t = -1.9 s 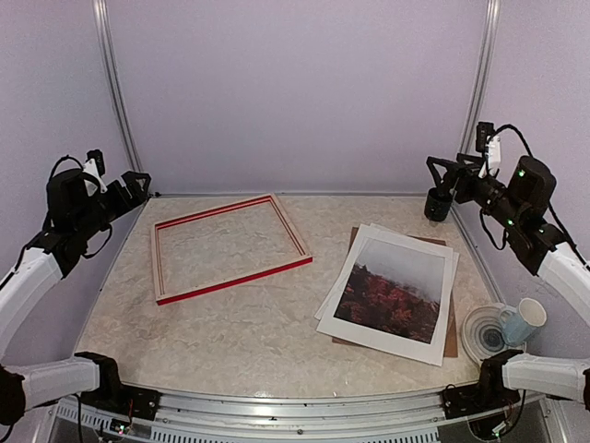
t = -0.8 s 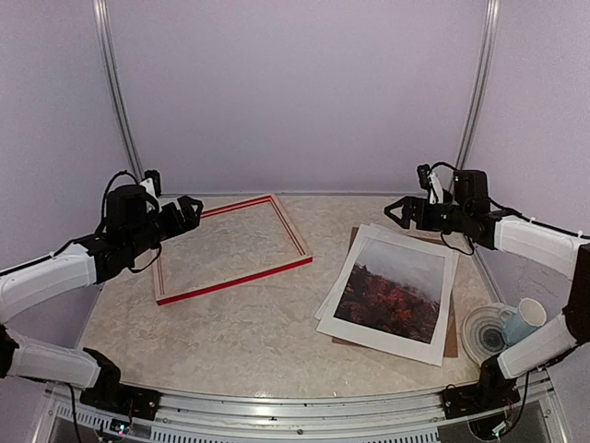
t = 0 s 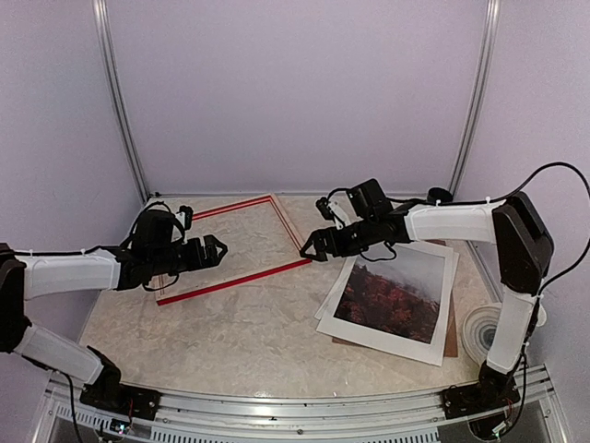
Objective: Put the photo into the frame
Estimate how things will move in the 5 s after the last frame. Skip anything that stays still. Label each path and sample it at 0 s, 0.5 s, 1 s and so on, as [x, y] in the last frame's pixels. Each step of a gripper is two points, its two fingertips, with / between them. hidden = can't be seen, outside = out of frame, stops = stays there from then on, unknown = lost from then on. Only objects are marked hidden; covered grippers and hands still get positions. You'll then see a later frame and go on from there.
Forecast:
red wooden picture frame: [226, 244] [226, 244] [226, 244] [225, 244] [221, 248] [217, 254] [215, 263] [212, 271] [211, 280] stops
robot's left gripper: [198, 255]/[226, 249] [195, 271]/[224, 264] [196, 278]/[224, 271] [199, 281]/[227, 275] [212, 286]/[240, 281] [229, 292]/[256, 288] [244, 295]/[271, 292] [257, 298]/[283, 296] [263, 299]/[289, 296] [266, 297]/[291, 294] [253, 268]/[281, 265]
robot's right gripper: [301, 255]/[325, 251] [282, 262]/[307, 260] [280, 269]/[305, 268] [277, 268]/[302, 267] [273, 263]/[298, 262] [269, 259]/[293, 259] [265, 257]/[289, 257] [262, 257]/[285, 257] [257, 256]/[278, 257] [258, 254]/[279, 254] [303, 233]/[332, 230]

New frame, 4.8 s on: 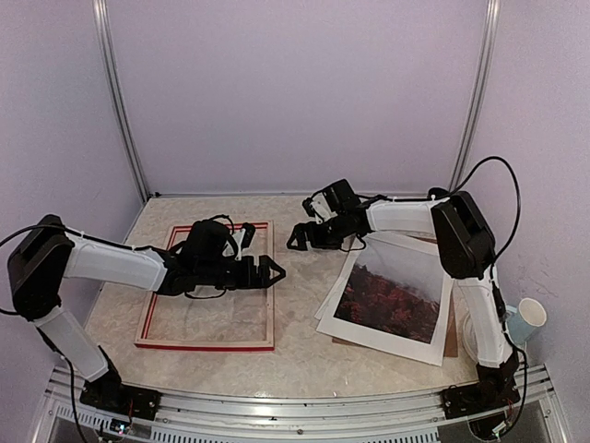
robot's left gripper: [258, 277]/[284, 274] [242, 249]/[272, 245] [265, 253]/[296, 253] [292, 279]/[322, 282] [313, 275]/[343, 278] [339, 288]/[365, 292] [338, 302]/[365, 308] [338, 304]/[365, 310] [338, 304]/[365, 310] stops
robot's right gripper: [288, 246]/[313, 246] [331, 219]/[362, 215] [369, 247]/[399, 252] [416, 253]/[447, 267] [447, 256]/[476, 273] [445, 270]/[474, 286] [443, 275]/[470, 292] [442, 274]/[467, 293] [441, 268]/[463, 288] [437, 267]/[455, 289] [439, 259]/[455, 282]

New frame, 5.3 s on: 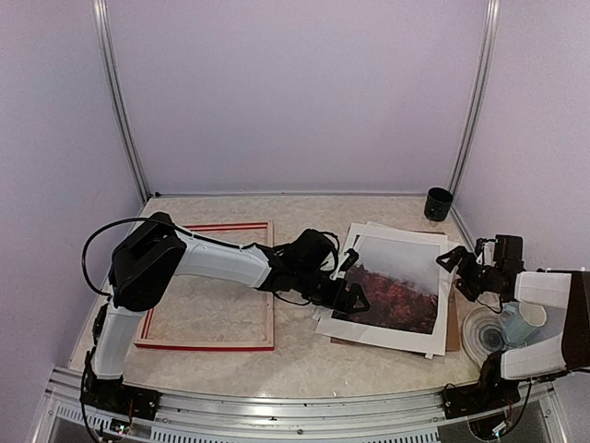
clear plastic sheet: [390, 287] [389, 287] [387, 287] [385, 287] [379, 287] [377, 287] [376, 287] [376, 287] [376, 286] [374, 285] [372, 273]
white mat border: [390, 285] [388, 285] [386, 285] [383, 285] [374, 287] [372, 287] stops
red forest photo: [394, 285] [392, 286] [391, 286] [389, 286] [381, 286] [378, 286] stops
brown backing board: [396, 287] [395, 287] [394, 288] [392, 288] [386, 289] [383, 289] stops
robot's left gripper: [343, 304]/[368, 310] [344, 305]/[368, 310] [346, 305]/[370, 310] [348, 306]/[371, 311] [349, 307]/[371, 312] [350, 307]/[371, 312] [350, 307]/[371, 311] [349, 307]/[370, 310] [347, 306]/[368, 309] [328, 295]/[353, 296] [300, 264]/[326, 262]
robot's right gripper: [438, 259]/[454, 281] [436, 262]/[453, 284] [435, 258]/[451, 279] [429, 258]/[442, 278] [425, 259]/[435, 280] [422, 259]/[426, 282] [408, 270]/[413, 289] [406, 277]/[410, 287] [406, 282]/[407, 285] [406, 278]/[406, 278] [407, 255]/[407, 255]

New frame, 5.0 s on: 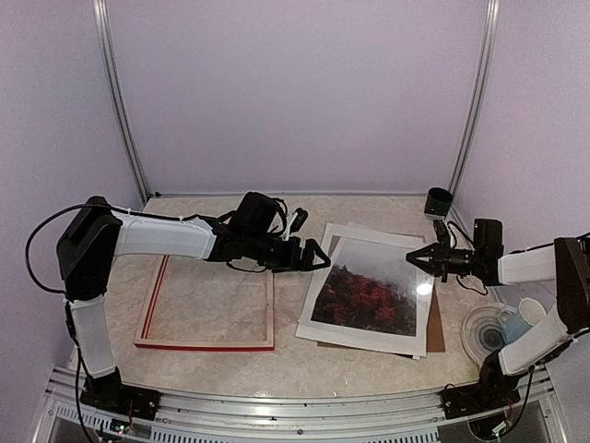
red wooden picture frame: [213, 283] [213, 283] [213, 283] [213, 283] [213, 283] [219, 283] [227, 283] [236, 282] stops
clear plastic sheet: [372, 274] [349, 260] [321, 248] [295, 244] [270, 246] [257, 252] [246, 260] [236, 267] [235, 270] [236, 273] [236, 276]
robot's left gripper: [303, 266]/[329, 264] [246, 246]/[274, 238] [173, 247]/[199, 230] [154, 274]/[178, 254] [144, 285]/[167, 263] [156, 286]/[178, 264] [169, 287]/[191, 265] [157, 269]/[177, 246] stops
robot's right gripper: [407, 257]/[407, 257] [401, 231]/[401, 231] [370, 223]/[370, 224] [309, 224]/[309, 224] [296, 224]/[296, 225] [290, 227]/[290, 227] [285, 229]/[285, 229] [278, 231]/[278, 231] [262, 246]/[262, 246] stops

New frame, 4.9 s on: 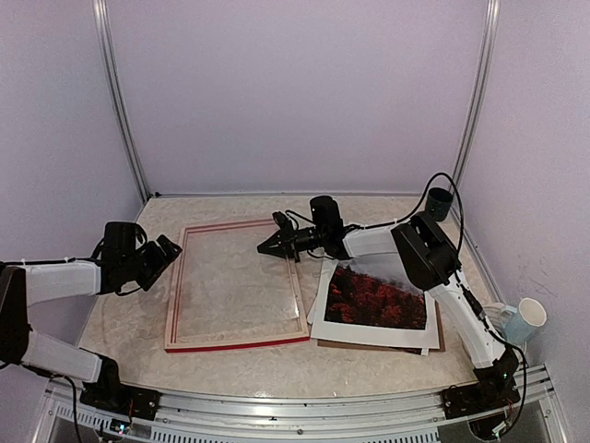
robot's left gripper: [159, 271]/[180, 249] [165, 276]/[186, 254] [168, 278]/[189, 256] [170, 279]/[191, 257] [172, 279]/[192, 257] [162, 278]/[182, 254] [163, 280]/[181, 255] [168, 281]/[184, 255] stops
robot's right gripper: [259, 251]/[259, 251] [260, 252]/[260, 252] [260, 252]/[260, 252] [260, 259]/[260, 259] [260, 260]/[260, 260] [260, 261]/[260, 261] [260, 262]/[261, 262] [260, 262]/[260, 262] [259, 257]/[259, 257] [261, 260]/[263, 265] [257, 252]/[259, 255]

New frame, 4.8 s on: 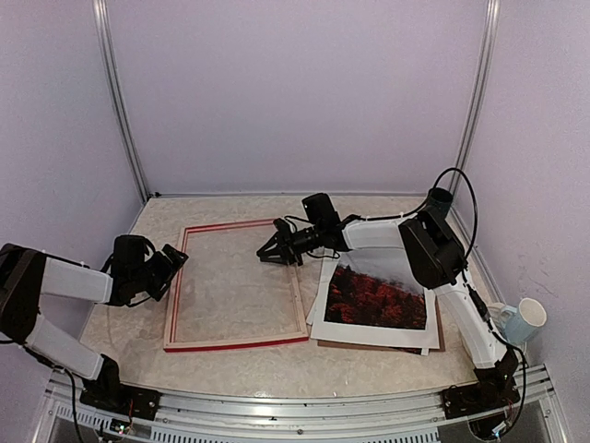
robot's right gripper: [258, 255]/[261, 260] [257, 251]/[257, 251] [256, 249]/[256, 249] [256, 253]/[258, 256] [256, 251]/[260, 259] [255, 251]/[263, 261] [257, 255]/[269, 266] [255, 254]/[273, 266] [255, 253]/[276, 265] [258, 253]/[281, 262] [258, 251]/[283, 260]

